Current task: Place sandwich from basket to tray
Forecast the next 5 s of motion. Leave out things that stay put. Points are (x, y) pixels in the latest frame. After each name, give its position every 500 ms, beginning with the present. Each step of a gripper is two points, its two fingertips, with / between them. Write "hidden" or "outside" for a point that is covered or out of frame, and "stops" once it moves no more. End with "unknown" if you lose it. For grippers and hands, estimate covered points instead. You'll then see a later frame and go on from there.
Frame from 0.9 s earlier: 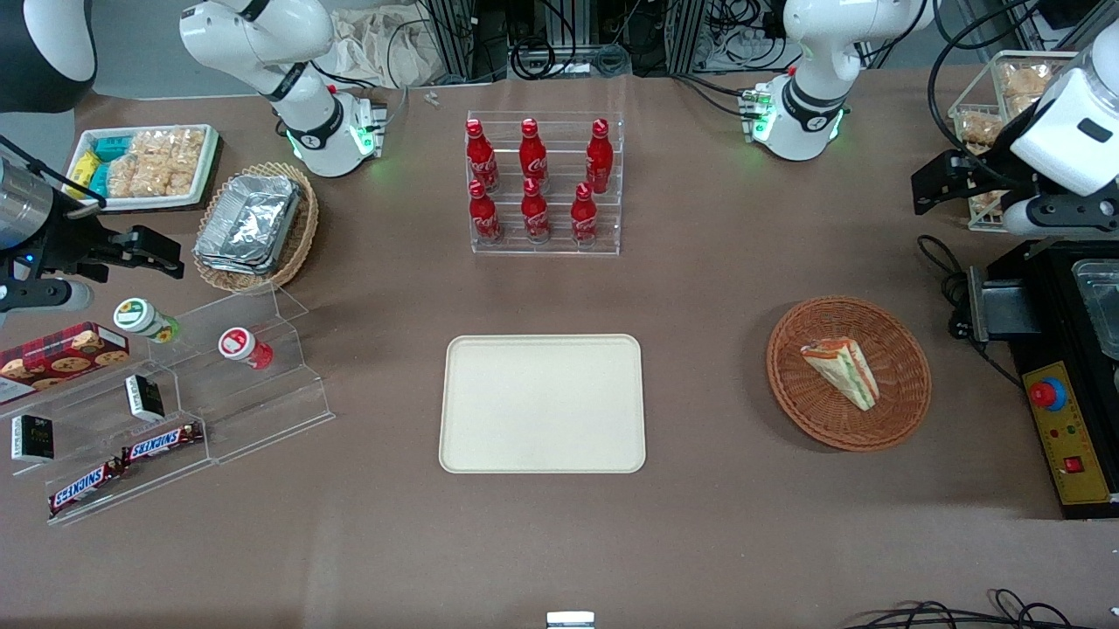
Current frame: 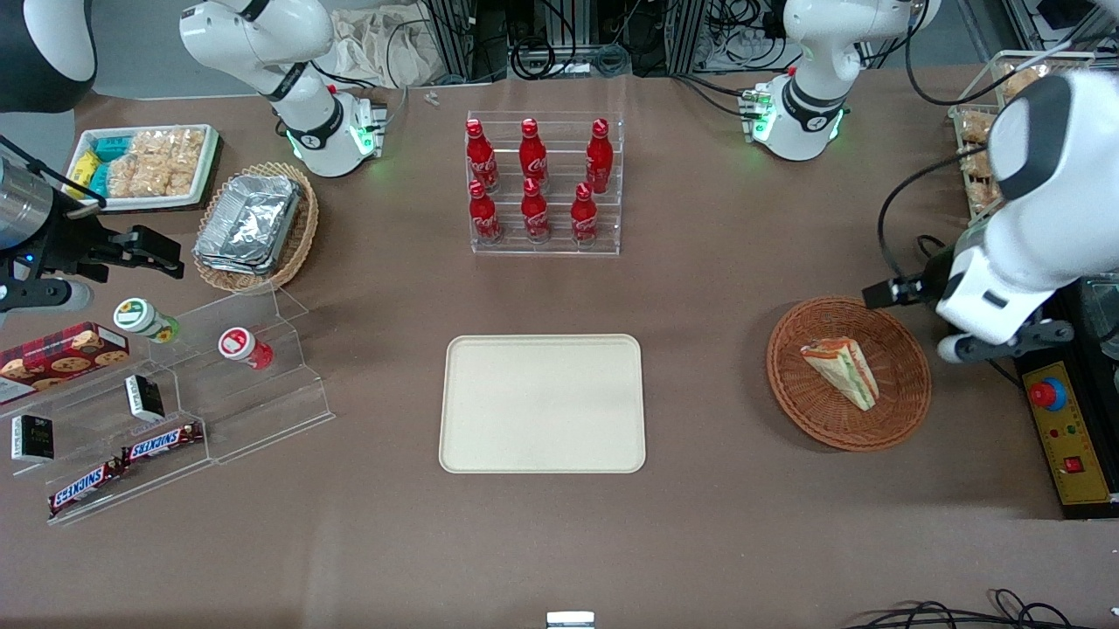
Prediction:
triangular sandwich: (843, 370) (843, 370) (843, 370) (801, 367) (757, 364) (709, 366) (642, 392) (620, 397) stops
gripper: (871, 310)/(933, 297) (838, 355)/(882, 332) (826, 380)/(860, 352) (830, 377)/(844, 364) (835, 363)/(845, 356) (681, 354)/(691, 353) (617, 379)/(625, 380) (607, 388)/(632, 391) (662, 382)/(722, 381) (791, 321)/(860, 327) (844, 310)/(916, 316)

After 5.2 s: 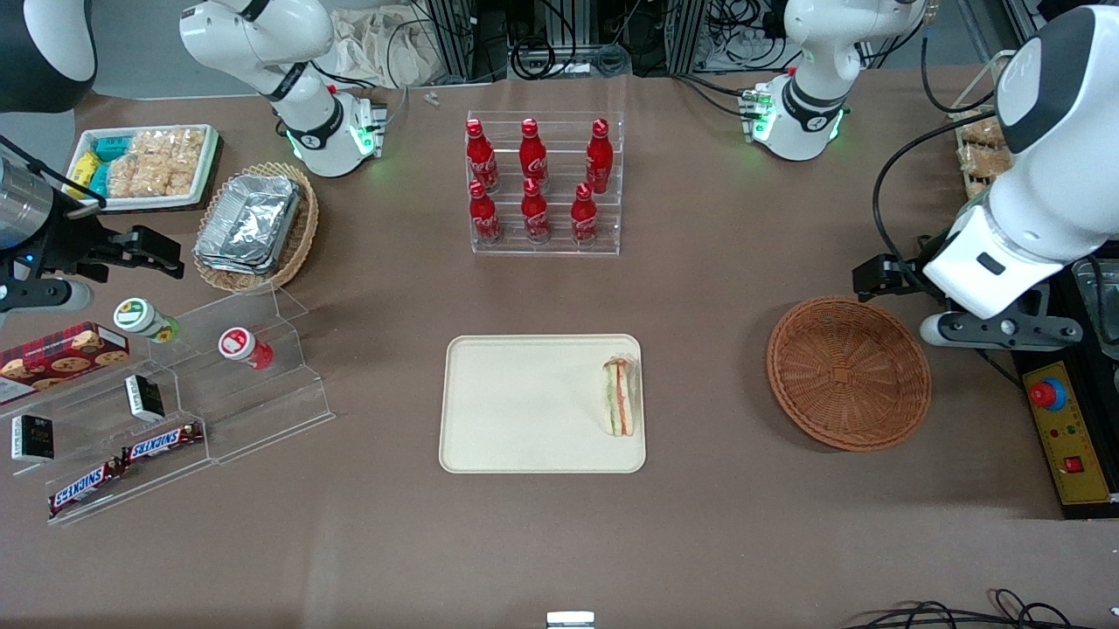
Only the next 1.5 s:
gripper: (859, 306)/(931, 309) (890, 254)/(966, 250) (891, 242)/(965, 238) (889, 243)/(963, 239)

